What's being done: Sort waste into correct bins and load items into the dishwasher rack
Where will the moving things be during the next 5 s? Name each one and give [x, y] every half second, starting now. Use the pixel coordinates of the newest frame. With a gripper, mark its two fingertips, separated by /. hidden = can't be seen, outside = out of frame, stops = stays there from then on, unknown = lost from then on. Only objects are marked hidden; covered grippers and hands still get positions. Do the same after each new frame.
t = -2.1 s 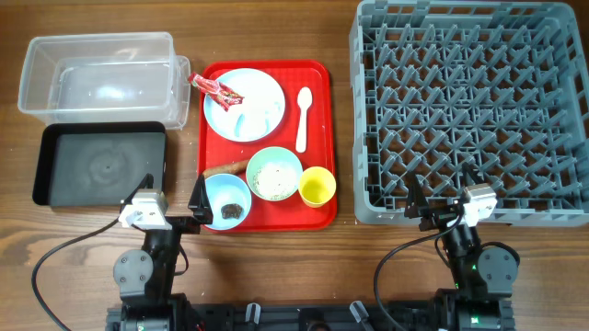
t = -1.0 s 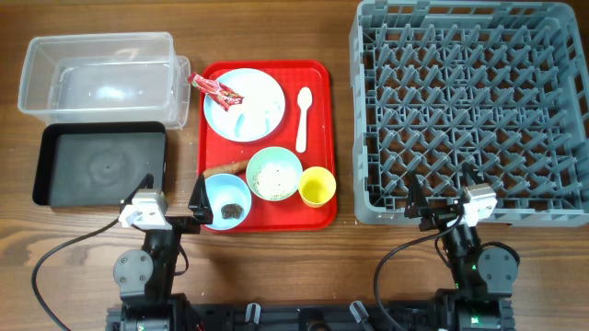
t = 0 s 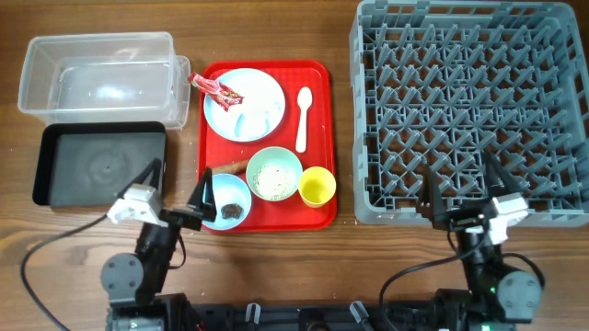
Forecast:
red wrapper: [215, 90] [215, 90] [215, 90] hidden hidden [234, 81] [224, 45] [169, 21] [100, 46] [83, 87] [83, 87]
crumpled white napkin: [252, 113] [252, 113] [252, 113] [252, 113] [248, 114] [245, 114] [235, 91] hidden hidden [133, 96] [133, 96]
robot's left gripper: [159, 159]/[206, 167] [170, 85]/[212, 79] [215, 91]/[256, 86] [221, 104]/[260, 100] [226, 106]/[257, 102] [241, 104]/[241, 104] [231, 62]/[231, 62] [141, 36]/[141, 36] [102, 60]/[142, 47] [141, 64]/[182, 56] [262, 117]/[293, 122]
robot's right gripper: [428, 163]/[486, 150] [412, 108]/[462, 91] [399, 102]/[439, 102] [395, 105]/[433, 109] stops

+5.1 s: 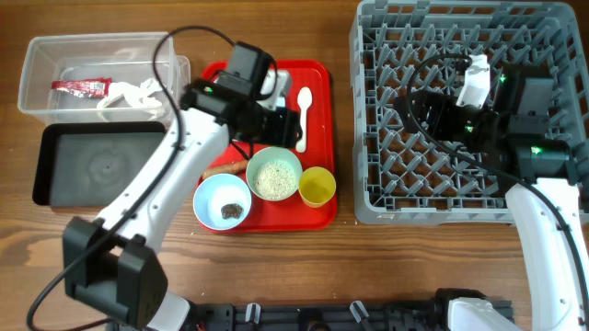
yellow cup: [317, 187] [317, 187] [317, 187] [304, 141] [292, 95] [298, 95] [304, 95] [360, 98] [418, 163] [421, 183] [411, 188]
robot's left gripper: [272, 132]/[302, 137] [293, 161]/[317, 166] [299, 175]/[314, 178] [307, 178]/[307, 178] [272, 99]/[272, 99] [286, 96]/[286, 96] [289, 98]/[289, 97] [278, 109]/[287, 101] [221, 109]/[243, 103] [214, 108]/[239, 102] [294, 155]/[317, 162]
robot's right gripper: [396, 102]/[433, 107] [396, 101]/[433, 107] [396, 102]/[433, 108] [396, 102]/[433, 109] [377, 90]/[405, 83] [320, 110]/[321, 75] [307, 111]/[306, 89] [365, 84]/[378, 87] [422, 167]/[455, 177] [399, 168]/[440, 180] [400, 106]/[447, 119]

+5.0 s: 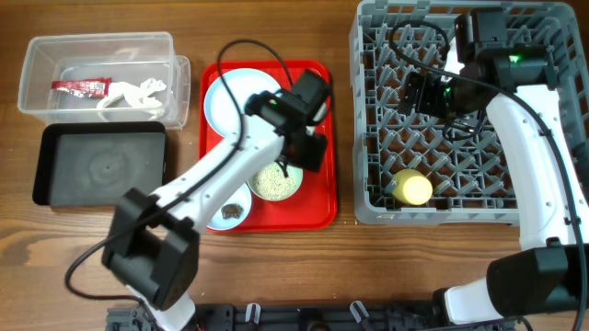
green bowl: [274, 174] [274, 174] [239, 130] [106, 145] [101, 142] [90, 129] [95, 118] [130, 92] [216, 130] [285, 161] [285, 161]
white rice: [274, 180] [274, 180] [238, 141] [101, 155] [105, 178] stops
robot's left gripper: [294, 155]/[317, 162] [299, 179]/[302, 179] [268, 131]/[269, 131] [124, 127]/[124, 127] [97, 130]/[97, 130] [74, 116]/[73, 116] [76, 113]/[75, 113] [148, 66]/[148, 66] [304, 161]/[304, 161] [249, 153]/[274, 153] [246, 192]/[251, 191]

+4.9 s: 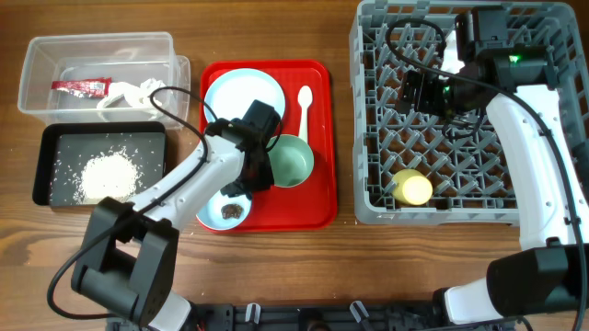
light blue bowl: [222, 201] [179, 169] [151, 140] [168, 133] [226, 175] [239, 196] [237, 197] stops
dark brown food scrap: [232, 211] [181, 180] [131, 160] [118, 172] [115, 175] hidden hidden hidden hidden hidden hidden
carrot: hidden [227, 156] [227, 156] [227, 156] hidden hidden [226, 157] [219, 161] [183, 161] [146, 162] [129, 161]
robot's left gripper: [242, 188]/[259, 185] [236, 164]/[236, 164] [99, 121]/[99, 121] [99, 118]/[99, 118] [247, 183]/[247, 183] [228, 143]/[252, 140] [221, 145]/[236, 154] [222, 157]/[225, 159] [182, 114]/[187, 115] [107, 153]/[108, 149] [120, 155]/[126, 127]
robot's right gripper: [398, 103]/[445, 114] [398, 103]/[445, 113] [398, 101]/[444, 111] [397, 100]/[444, 111] [396, 99]/[443, 109] [396, 97]/[443, 108] [396, 97]/[443, 108] [396, 97]/[443, 108] [396, 94]/[442, 104] [396, 90]/[442, 101] [386, 82]/[430, 93]

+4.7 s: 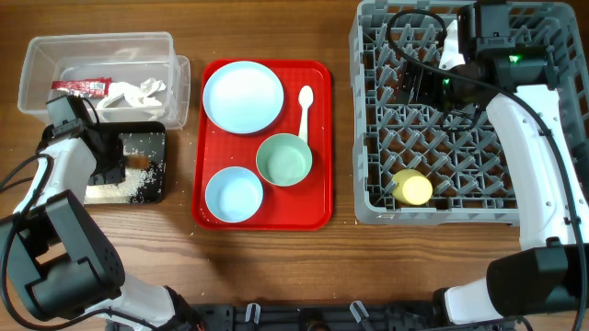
green bowl: [283, 160] [283, 160] [283, 157] [315, 110] [397, 23] [392, 46] [381, 62] stops
light blue bowl: [234, 194] [234, 194] [234, 194] [234, 194] [234, 194] [234, 194] [267, 166] [323, 120] [460, 79] [416, 87] [391, 116]
robot's left gripper: [119, 170]/[118, 157] [156, 115]/[178, 97] [182, 121]/[209, 113] [143, 126]/[183, 106] stops
robot's right gripper: [396, 90]/[442, 101] [318, 88]/[360, 87] [295, 152]/[310, 149] [324, 117]/[324, 117] outside [378, 39]/[409, 18] [259, 118]/[300, 108] [264, 188]/[264, 188] [487, 97]/[488, 97] [433, 87]/[433, 87] [365, 116]/[384, 99]

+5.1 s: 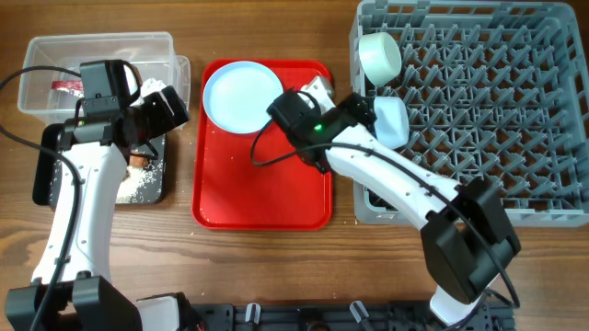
light blue plate: [243, 97] [243, 97] [243, 97] [269, 66] [311, 54] [364, 56] [416, 57] [437, 58] stops
white plastic spoon: hidden [305, 117] [305, 117] [305, 117] [305, 117] [305, 117] [305, 117] [305, 117] [294, 116] [289, 121] [386, 128]
robot's right gripper: [351, 120]/[372, 102] [255, 91]/[284, 90] [268, 115]/[280, 119] [306, 102]/[306, 102] [500, 37]/[501, 37] [456, 30]/[473, 24] [312, 76]/[354, 61] [292, 107]/[308, 111] [295, 109]/[296, 109] [290, 113]/[291, 113] [404, 90]/[405, 91]

